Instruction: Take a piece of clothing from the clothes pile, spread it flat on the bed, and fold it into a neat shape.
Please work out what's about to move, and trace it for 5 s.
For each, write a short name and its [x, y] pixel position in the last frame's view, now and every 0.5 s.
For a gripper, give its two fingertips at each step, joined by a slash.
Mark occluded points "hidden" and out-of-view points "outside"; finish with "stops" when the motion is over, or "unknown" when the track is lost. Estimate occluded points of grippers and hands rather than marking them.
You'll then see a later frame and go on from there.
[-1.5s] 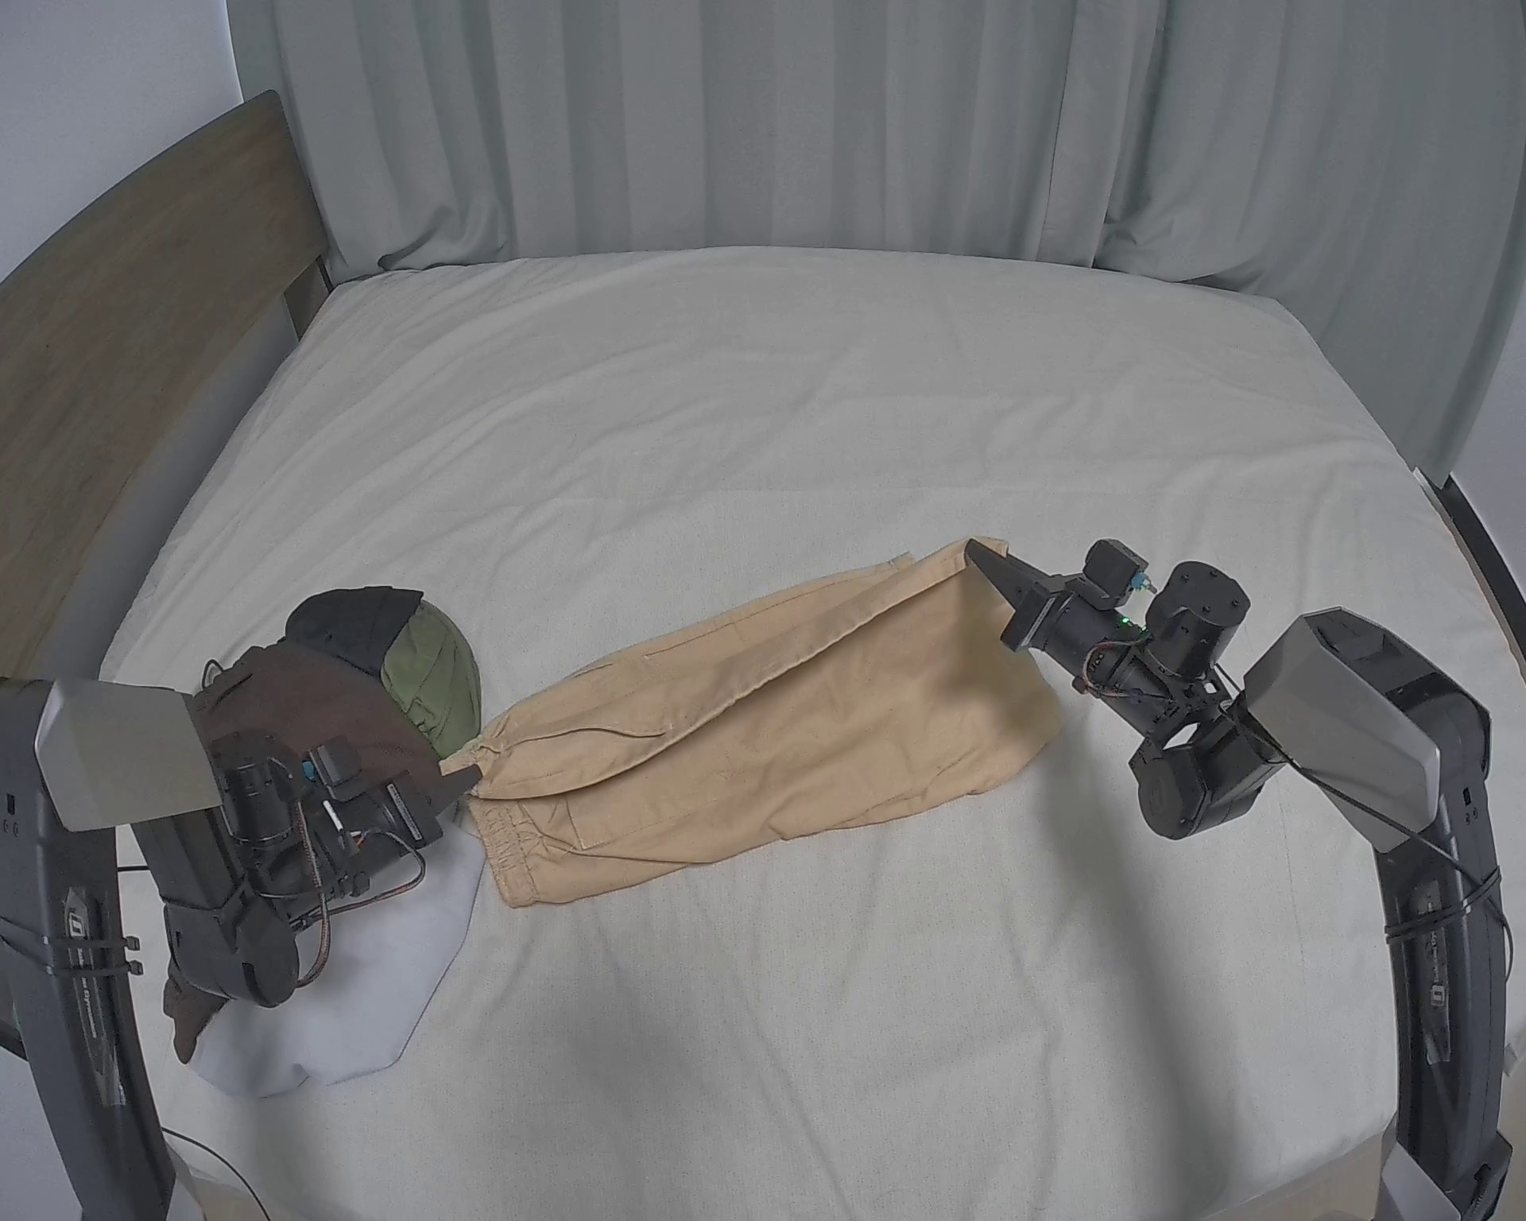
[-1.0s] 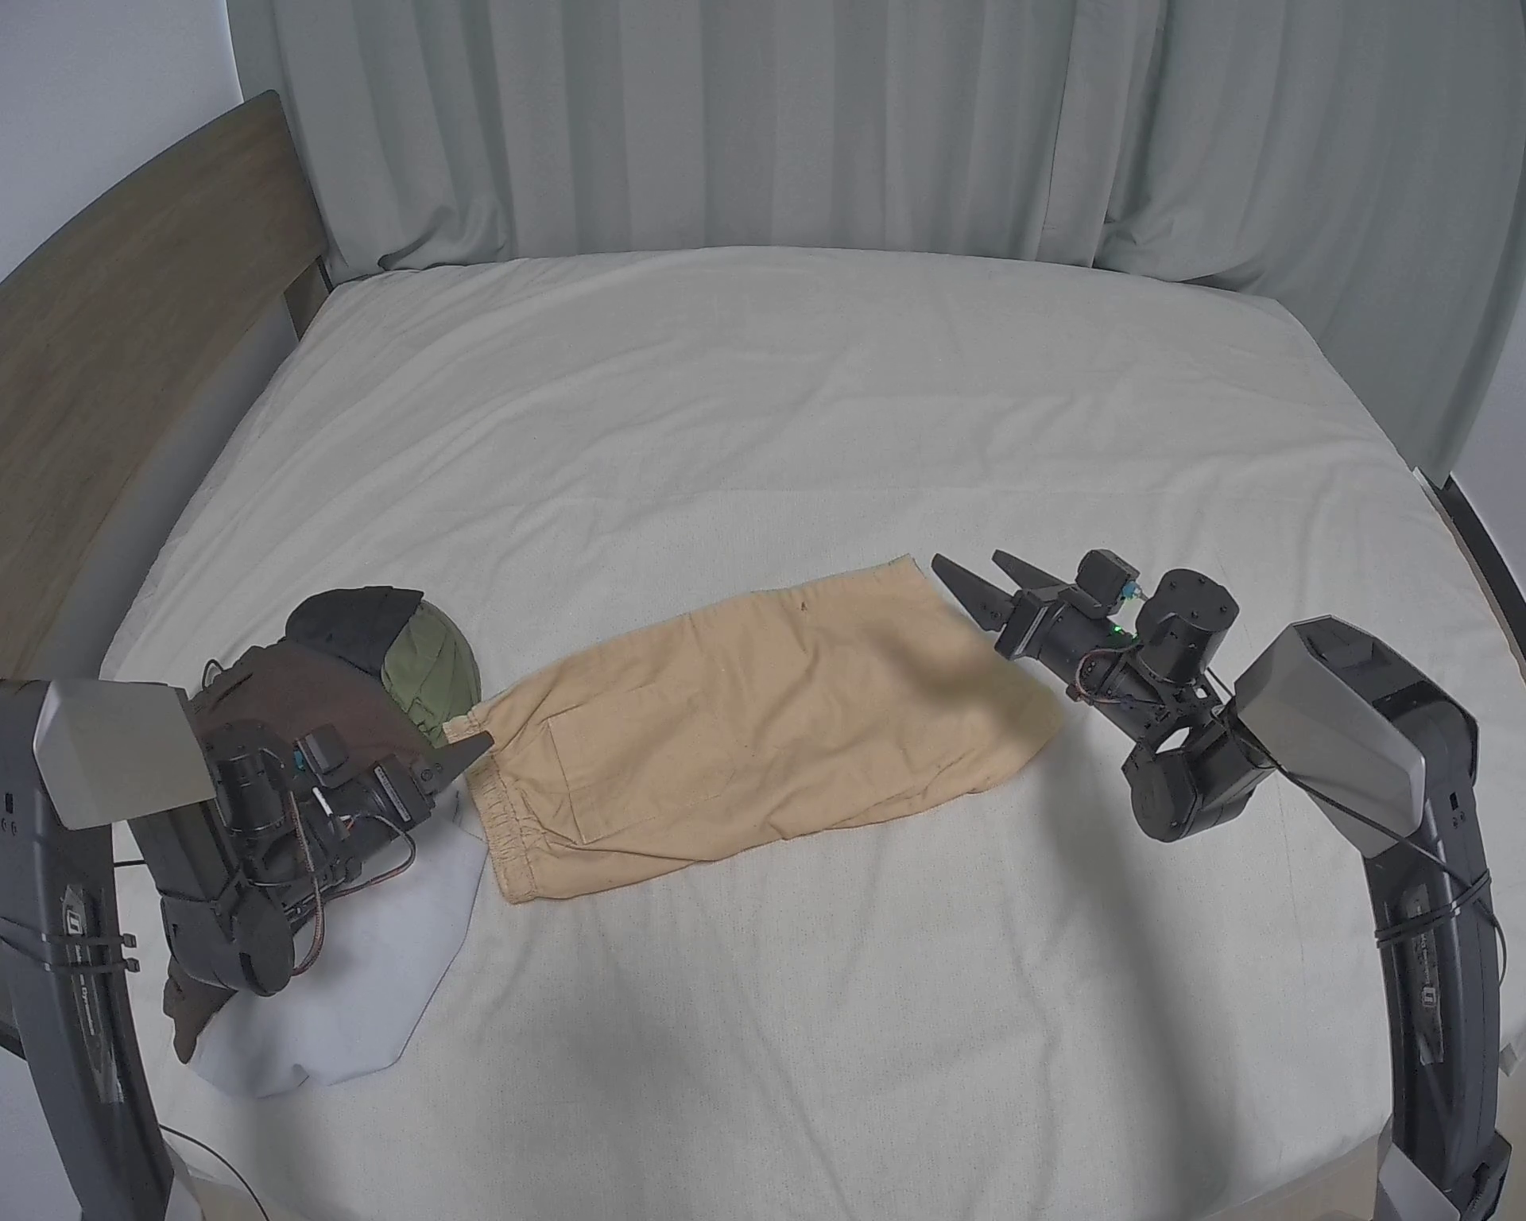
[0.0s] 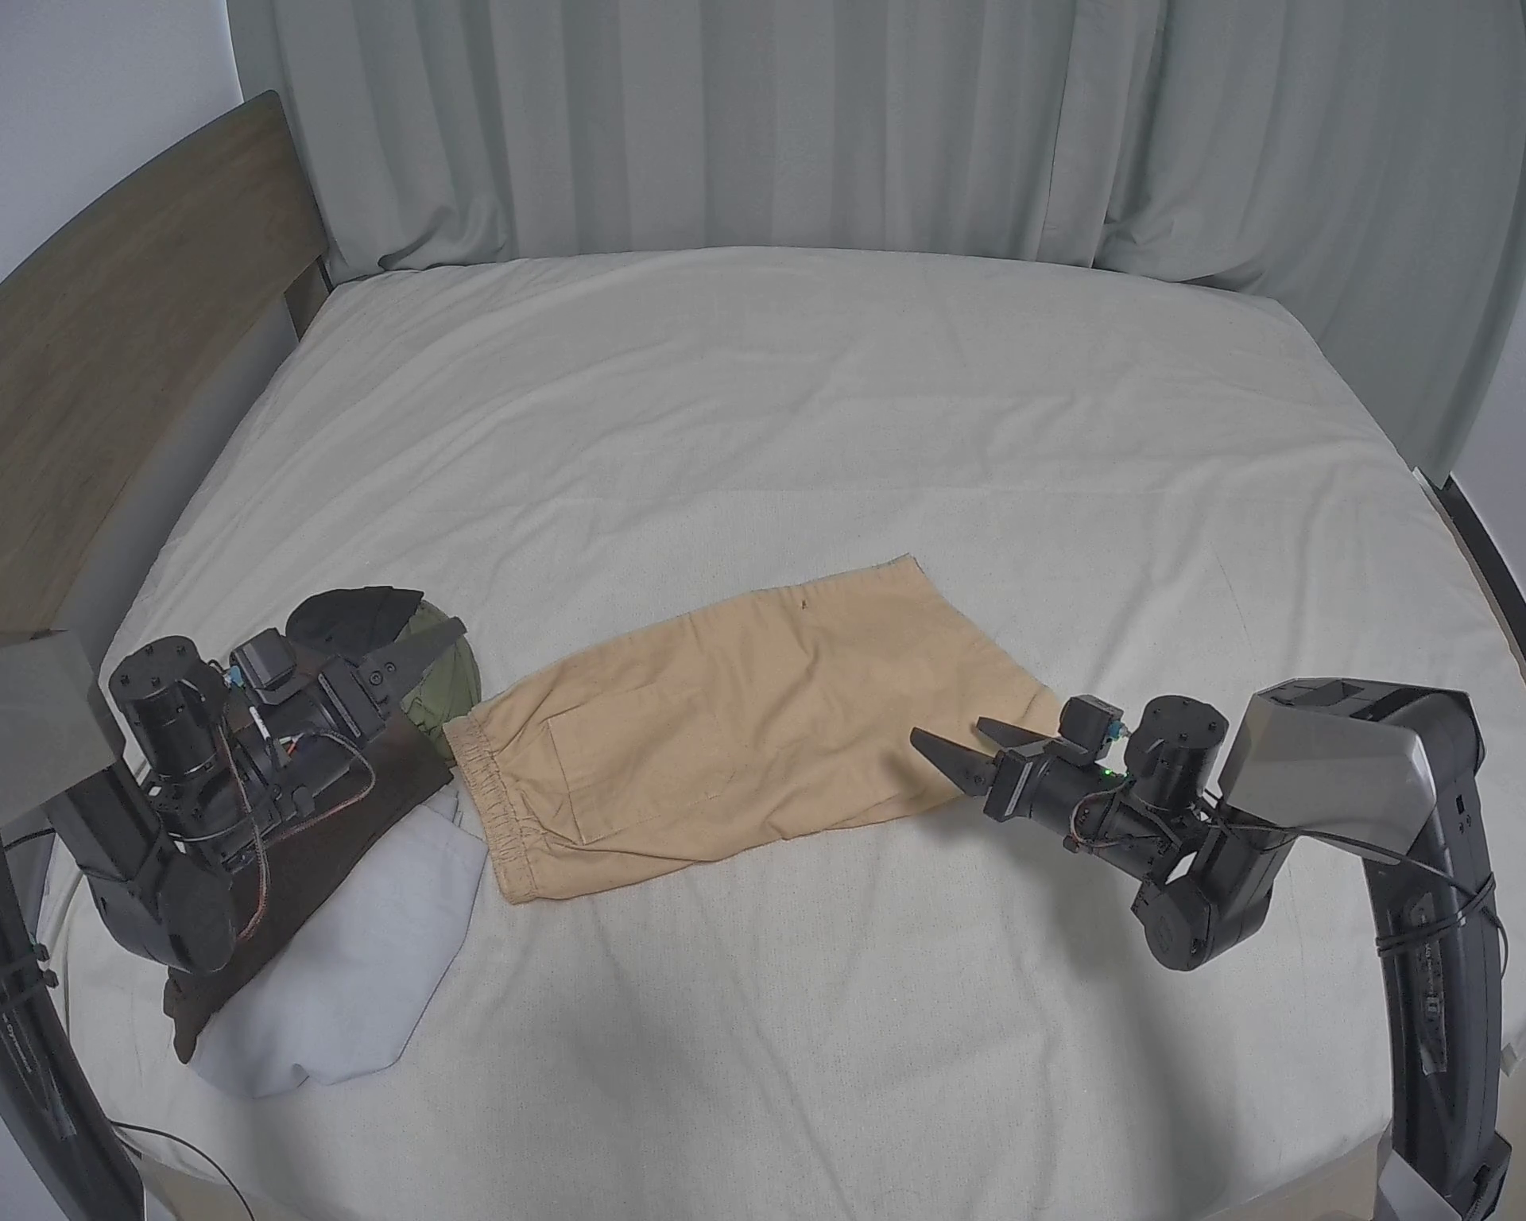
tan shorts: [751, 735] [751, 735] [751, 735] [751, 735] [751, 735] [751, 735] [752, 735] [764, 745] [783, 767] [806, 801] [830, 847]
robot's left gripper: [419, 676]/[460, 632] [406, 623]/[459, 601] [390, 610]/[471, 654] [395, 627]/[477, 679] [400, 642]/[483, 695] [414, 653]/[495, 709] [414, 651]/[496, 708] [414, 650]/[496, 706] [417, 653]/[498, 709] [420, 659]/[501, 715] [424, 664]/[506, 720]
robot's right gripper: [918, 730]/[982, 719] [928, 790]/[992, 781] [931, 811]/[996, 803] [913, 784]/[975, 787] [863, 763]/[923, 776] [841, 757]/[901, 773] [871, 773]/[875, 774] [886, 790]/[890, 791] [911, 818]/[916, 819] [938, 870]/[943, 871] [959, 948]/[964, 948]

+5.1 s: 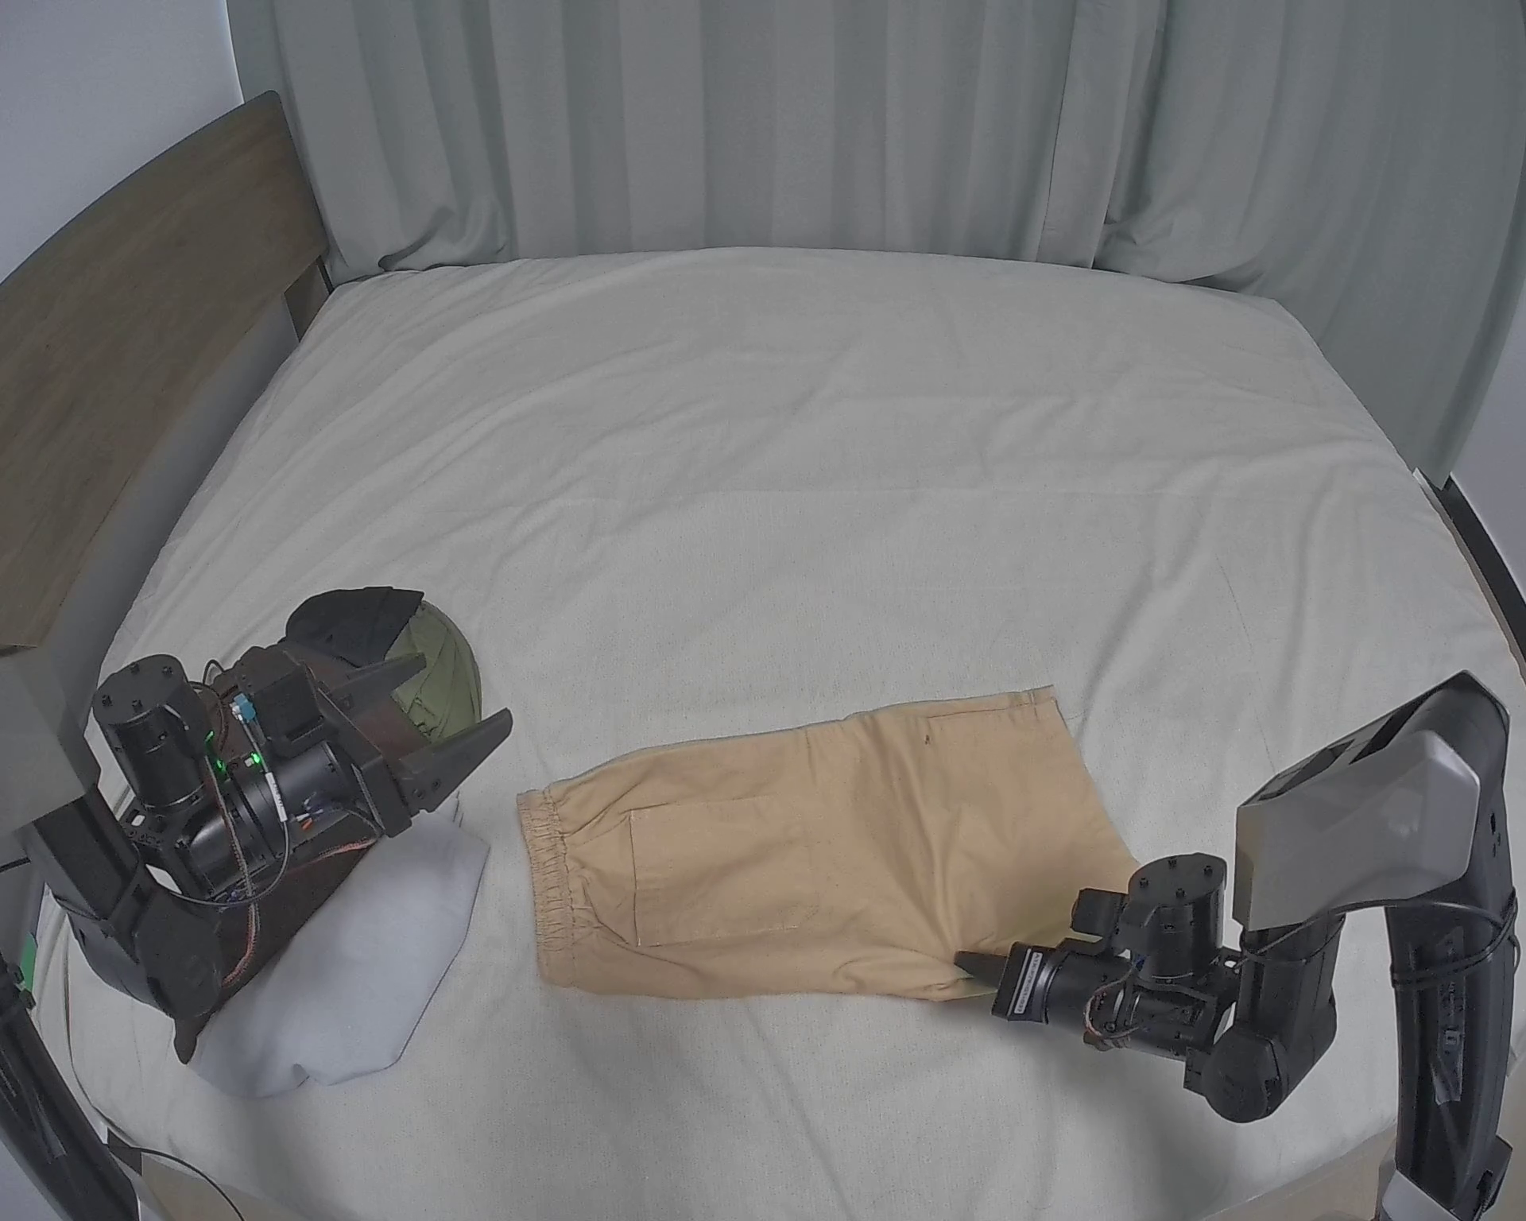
robot's left gripper: [425, 665]/[506, 721] [429, 666]/[510, 723] [435, 668]/[516, 726] [450, 701]/[530, 765] [468, 722]/[547, 789] [488, 761]/[563, 815] [500, 803]/[572, 845] [512, 833]/[583, 870] [525, 859]/[593, 875] [537, 890]/[606, 895] [567, 904]/[635, 888]
robot's right gripper: [961, 955]/[967, 955] [946, 975]/[987, 980] [899, 1059]/[982, 1051] [890, 953]/[968, 945] [920, 824]/[986, 814] [962, 763]/[1021, 761] [963, 767]/[1022, 765] [961, 773]/[1021, 770] [957, 783]/[1017, 780] [950, 796]/[1012, 793] [948, 800]/[1011, 796]

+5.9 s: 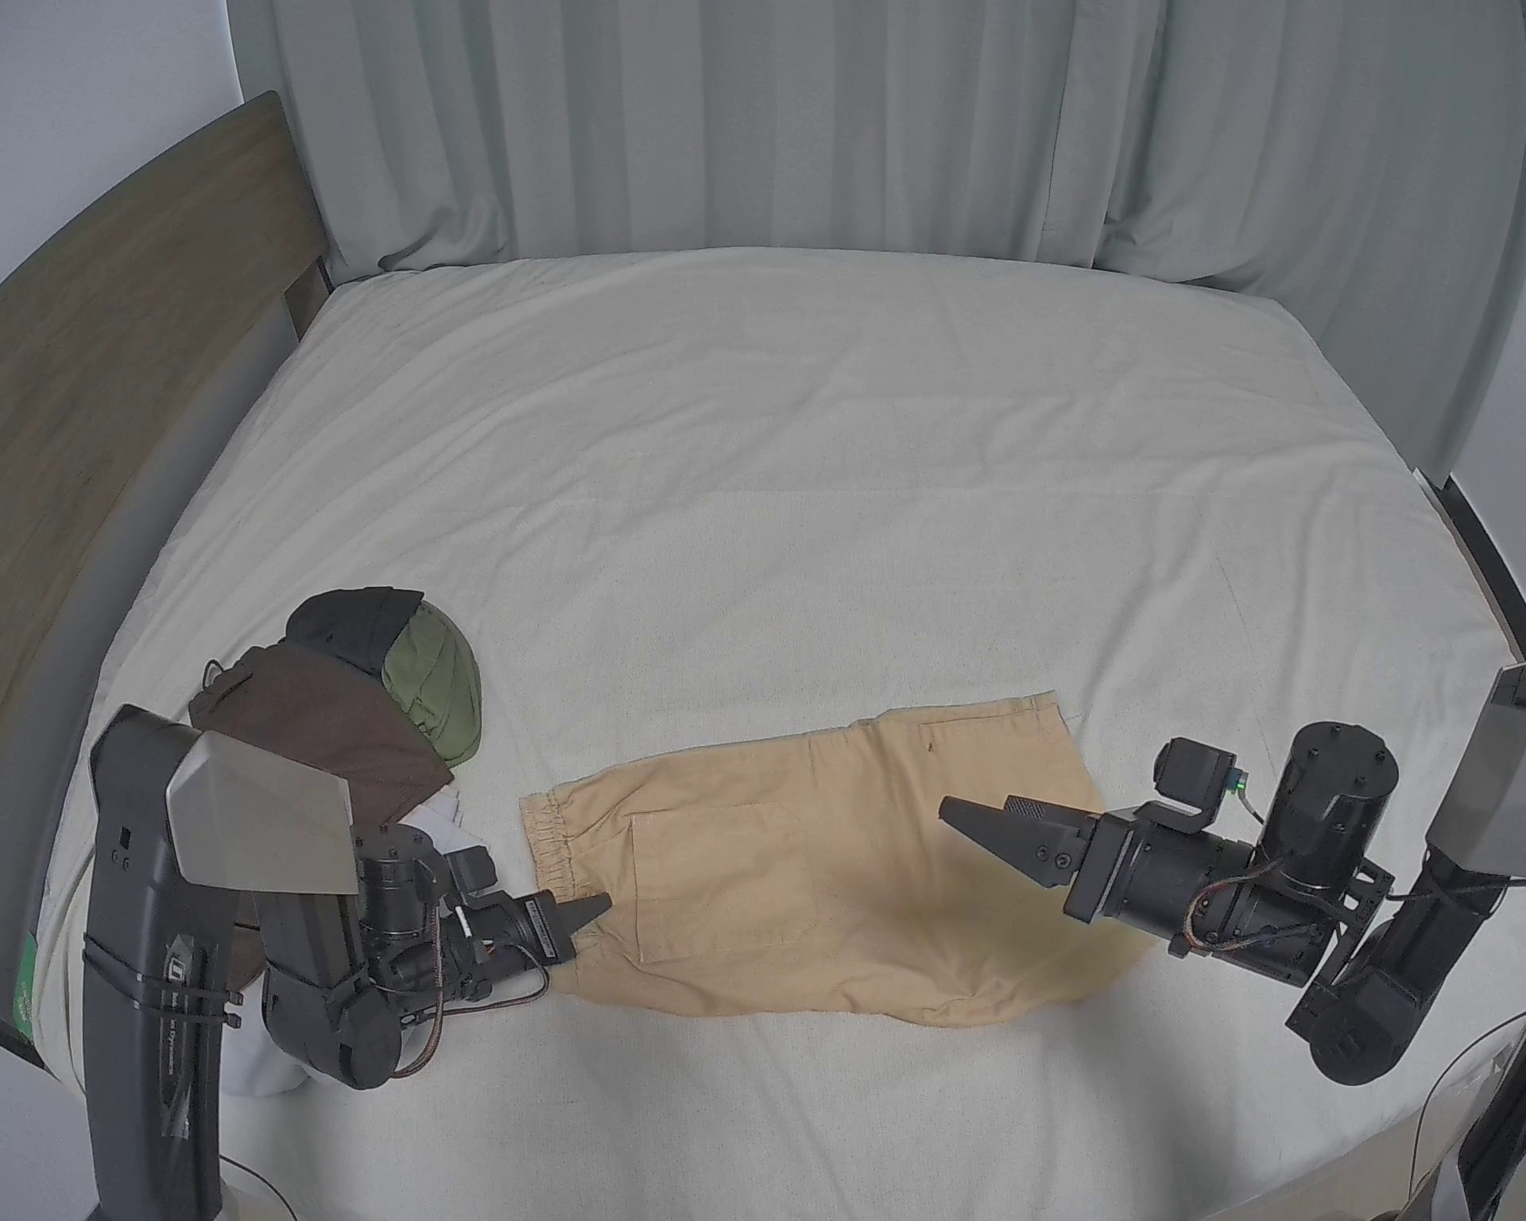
tan shorts: [842, 868] [842, 868] [839, 868] [835, 868] [804, 873] [775, 875] [760, 879] [758, 881] [765, 882] [775, 880] [785, 872]
robot's left gripper: [601, 904]/[609, 902] [602, 904]/[610, 902] [600, 904]/[608, 902] [583, 897]/[591, 895] [538, 874]/[544, 872] [505, 865]/[511, 863] [481, 862]/[487, 861] [497, 857]/[503, 856] [528, 861]/[534, 860] [561, 847]/[568, 847] [578, 800]/[585, 798]
robot's right gripper: [947, 801]/[1010, 798] [947, 803]/[1010, 799] [947, 803]/[1010, 799] [946, 805]/[1009, 801] [947, 806]/[1010, 802] [947, 805]/[1010, 802] [947, 805]/[1010, 802] [947, 806]/[1010, 802] [948, 804]/[1011, 800] [958, 794]/[1020, 791] [971, 775]/[1033, 769]

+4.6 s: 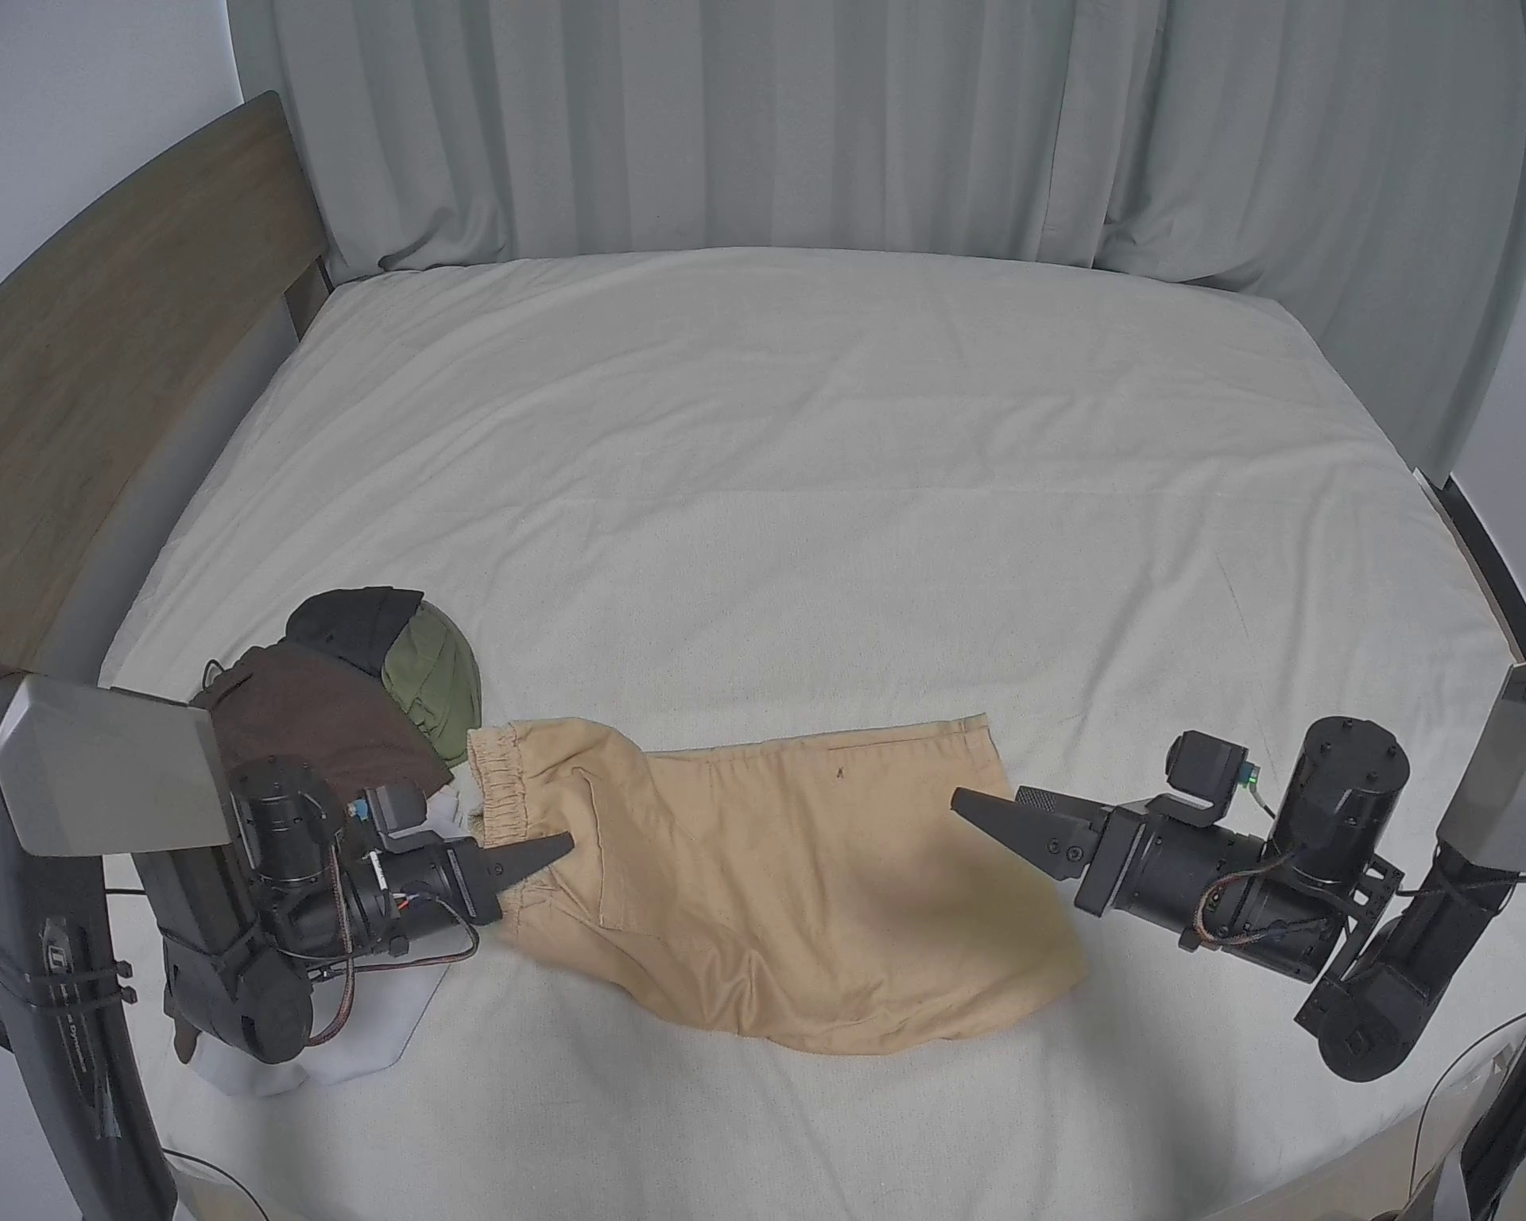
tan shorts: [777, 880] [787, 870] [806, 868] [822, 872] [837, 878] [856, 879] [876, 880] [888, 883] stops
robot's left gripper: [565, 844]/[572, 844] [586, 797]/[593, 795] [637, 810]/[644, 809] [680, 826]/[688, 825] [701, 838]/[709, 838] [749, 837]/[757, 836] [799, 843]/[807, 841] [853, 832]/[862, 831] [875, 863]/[884, 862] [882, 866]/[891, 865] [857, 860]/[929, 855]
robot's right gripper: [960, 793]/[1022, 788] [973, 774]/[1034, 767] [975, 768]/[1035, 762] [979, 764]/[1039, 759] [979, 764]/[1040, 759] [985, 760]/[1045, 756] [987, 755]/[1046, 753] [998, 743]/[1056, 743] stops

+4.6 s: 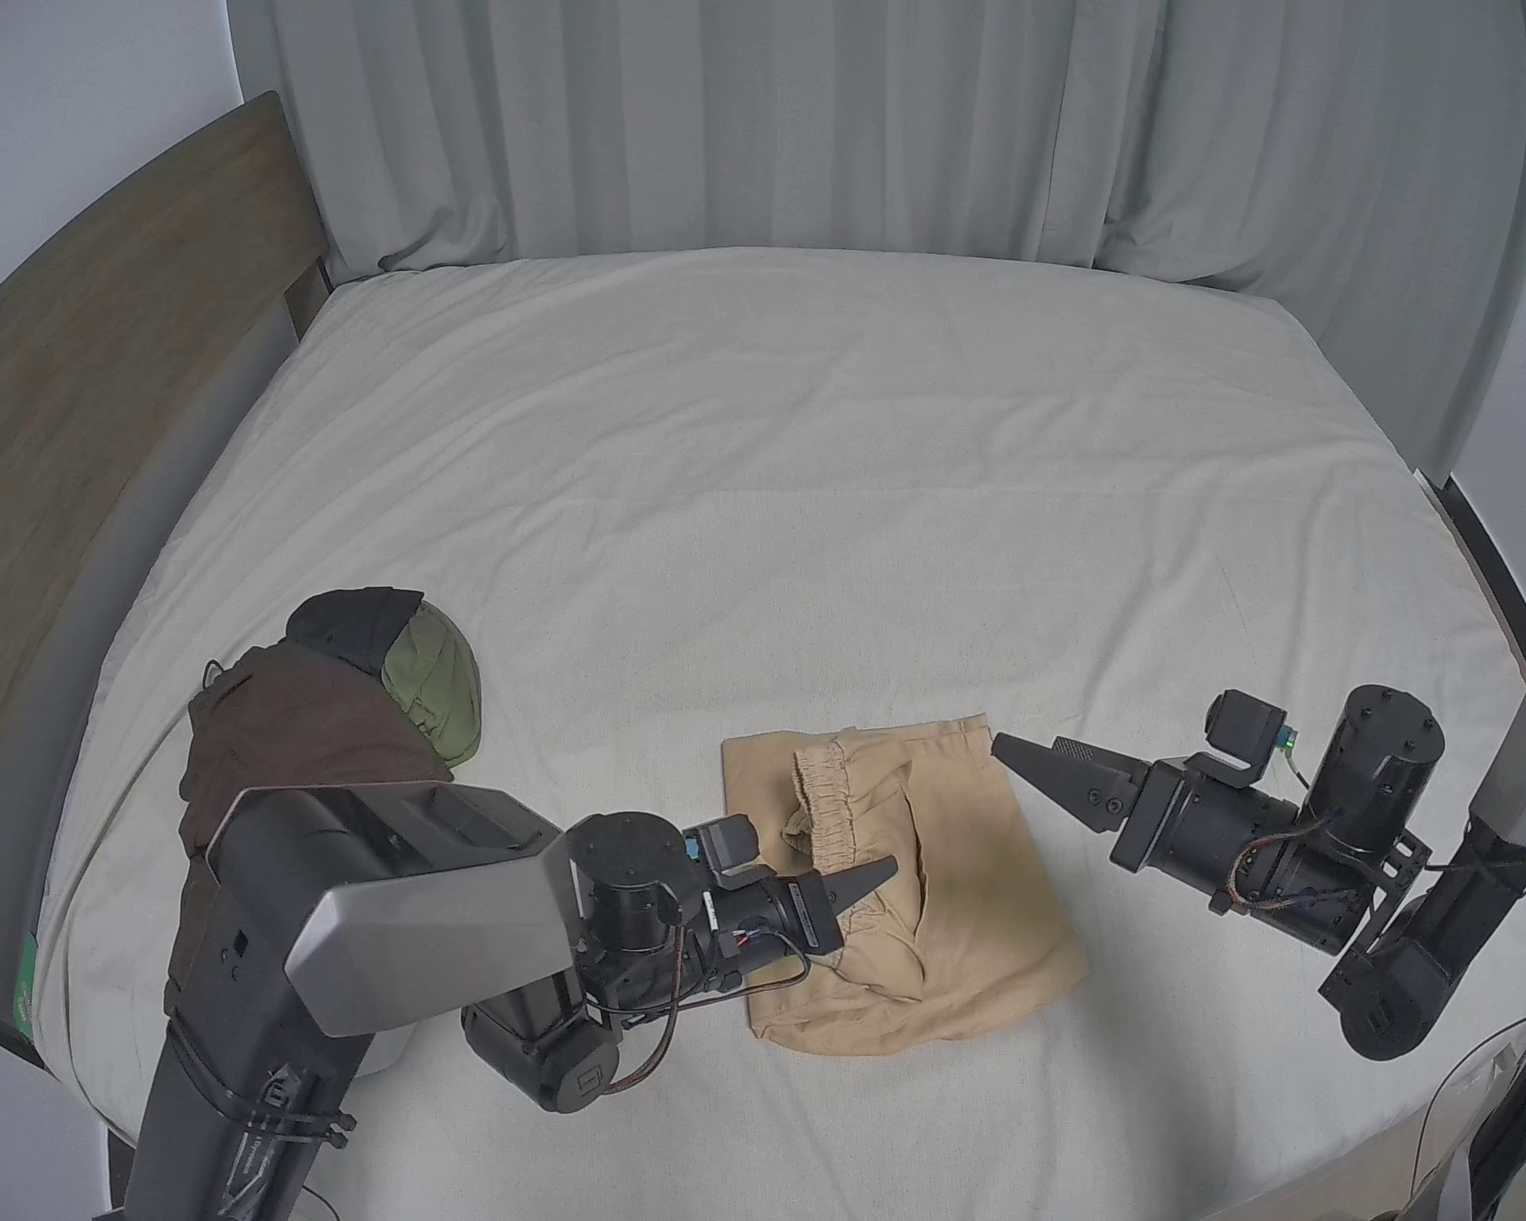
robot's left gripper: [882, 866]/[892, 865] [857, 858]/[935, 853] [867, 859]/[947, 854] [745, 791]/[824, 787] [616, 733]/[698, 775] [558, 736]/[636, 801] stops
robot's right gripper: [1001, 739]/[1059, 740] [1003, 737]/[1061, 739] [1000, 748]/[1059, 750] [967, 825]/[1032, 826] [949, 891]/[1018, 889] [941, 896]/[1011, 897] [946, 958]/[1020, 950] [954, 980]/[1029, 969] [949, 873]/[1022, 866] [974, 812]/[1048, 822] [970, 832]/[1044, 841]

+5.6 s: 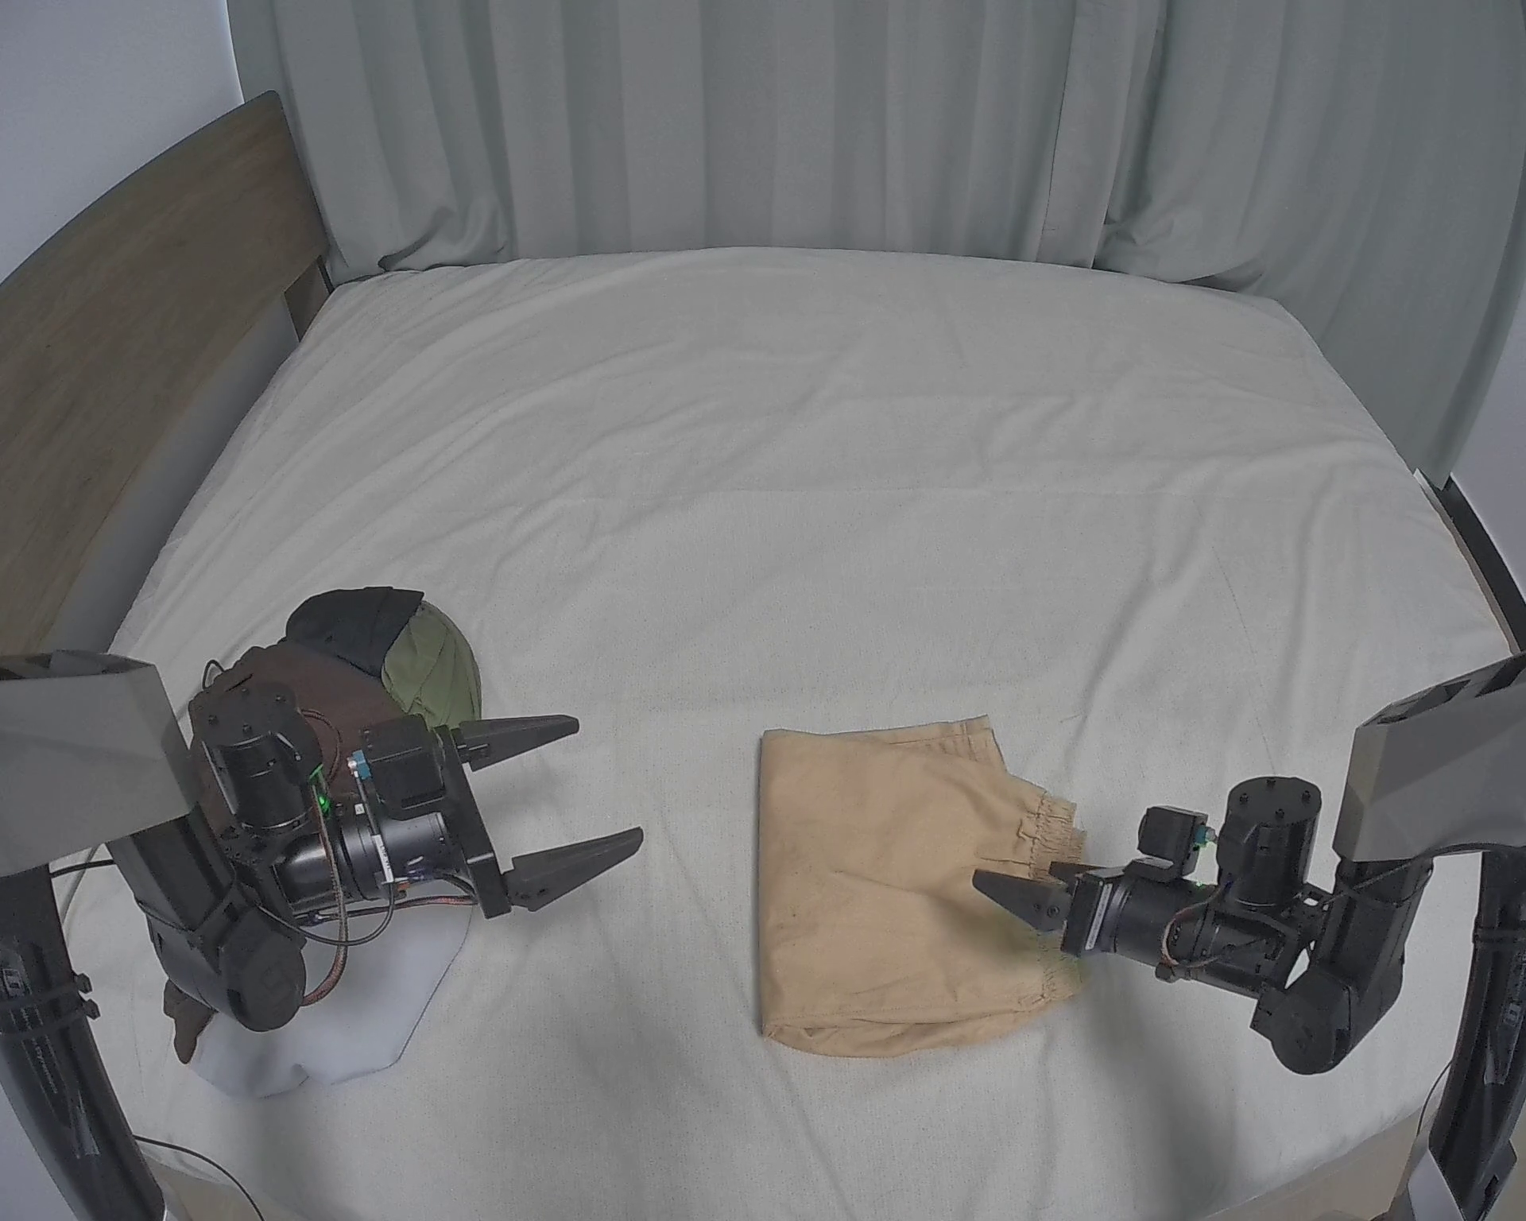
tan shorts: [908, 892] [908, 892] [908, 892] [908, 892] [909, 891] [913, 887] [911, 882] [903, 872] [901, 866] stops
robot's right gripper: [979, 872]/[1053, 864] [1020, 947]/[1095, 926] [1008, 967]/[1082, 949] [962, 961]/[1035, 955] [961, 961]/[1033, 955] [994, 958]/[1004, 958] [992, 948]/[1002, 947] [976, 906]/[987, 904] [970, 885]/[981, 883] [959, 872]/[969, 868] [957, 857]/[968, 853]

